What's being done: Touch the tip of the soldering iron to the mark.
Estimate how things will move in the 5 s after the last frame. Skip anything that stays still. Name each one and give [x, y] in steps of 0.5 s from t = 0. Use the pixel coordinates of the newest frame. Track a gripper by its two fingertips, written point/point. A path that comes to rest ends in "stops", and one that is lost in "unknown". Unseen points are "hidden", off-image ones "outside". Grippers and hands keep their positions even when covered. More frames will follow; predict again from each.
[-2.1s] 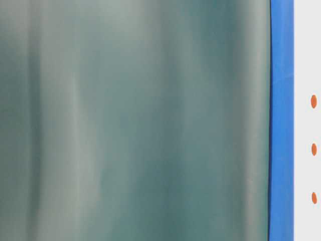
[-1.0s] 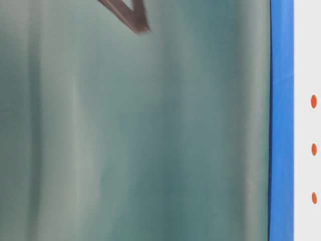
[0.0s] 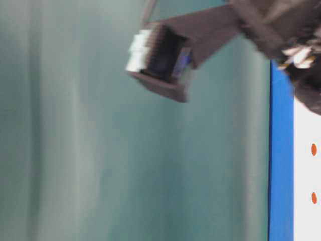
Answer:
red-handled soldering iron: hidden hidden hidden [313, 159] [209, 133] [213, 128] [204, 130] [227, 121] [243, 114] [243, 113] [255, 114]
black robot gripper: outside outside outside [320, 132]/[320, 139] [231, 107]/[226, 113] [232, 104]/[227, 111] [216, 115]/[212, 119] [237, 105]/[233, 109] [252, 96]/[248, 101] [252, 95]/[248, 100] [264, 97]/[260, 102]

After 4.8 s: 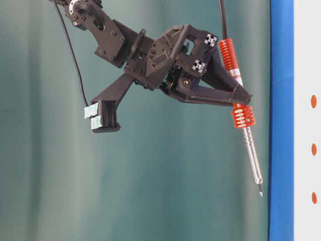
red-handled soldering iron: [243, 113] [271, 116] [289, 118] [289, 117] [290, 117] [292, 117] [277, 116] [244, 115] [219, 108] [223, 87] [224, 64]
black robot gripper: [252, 95]/[248, 100] [280, 99]/[276, 104] [298, 100]/[295, 105] [299, 99]/[296, 105] [300, 99]/[297, 104] [302, 98]/[298, 104] [287, 98]/[283, 103] [254, 98]/[250, 103] [229, 90]/[225, 95] [231, 70]/[228, 75] [233, 46]/[229, 52]

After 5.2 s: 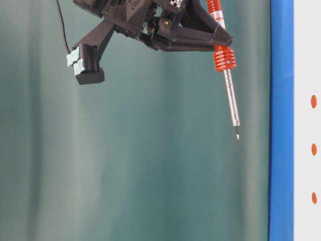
red-handled soldering iron: [224, 56] [224, 57] [243, 61] [268, 67] [293, 72] [294, 70] [294, 69] [295, 69] [294, 69] [264, 71] [221, 67]
black robot gripper: [233, 38]/[229, 44] [233, 38]/[229, 44] [252, 43]/[248, 49] [278, 47]/[274, 54] [303, 52]/[299, 58] [304, 50]/[300, 57] [304, 49]/[300, 55] [304, 49]/[301, 55] [304, 48]/[301, 55] [274, 51]/[270, 57] [231, 49]/[227, 55]

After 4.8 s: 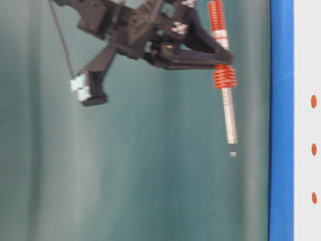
red-handled soldering iron: [224, 74] [217, 58] [209, 42] [207, 14] [207, 14] [215, 16] [264, 22] [291, 24] stops
black robot gripper: [234, 56]/[230, 62] [226, 40]/[223, 46] [219, 24]/[215, 30] [215, 0]/[212, 1] [215, 0]/[212, 1] [223, 0]/[220, 3] [272, 0]/[269, 7] [300, 2]/[296, 9] [302, 2]/[299, 9] stops

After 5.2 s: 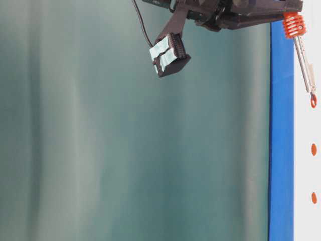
red-handled soldering iron: [294, 24] [294, 23] [264, 22] [235, 22] [206, 21] [218, 4] [249, 33] [290, 155] [319, 186] hidden hidden
black robot gripper: [303, 2]/[299, 9] [303, 0]/[299, 7] [274, 0]/[271, 7] [246, 0]/[242, 6] [218, 0]/[214, 6] outside outside [311, 125]/[305, 131] [320, 159]/[320, 165] outside outside

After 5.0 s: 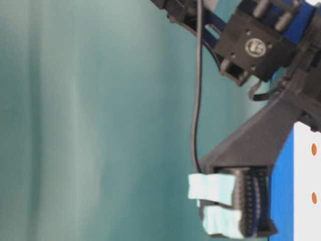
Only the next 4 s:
black robot gripper: outside outside outside [320, 128]/[308, 131] [265, 104]/[253, 107] [211, 79]/[197, 83] [164, 13]/[159, 27] outside outside

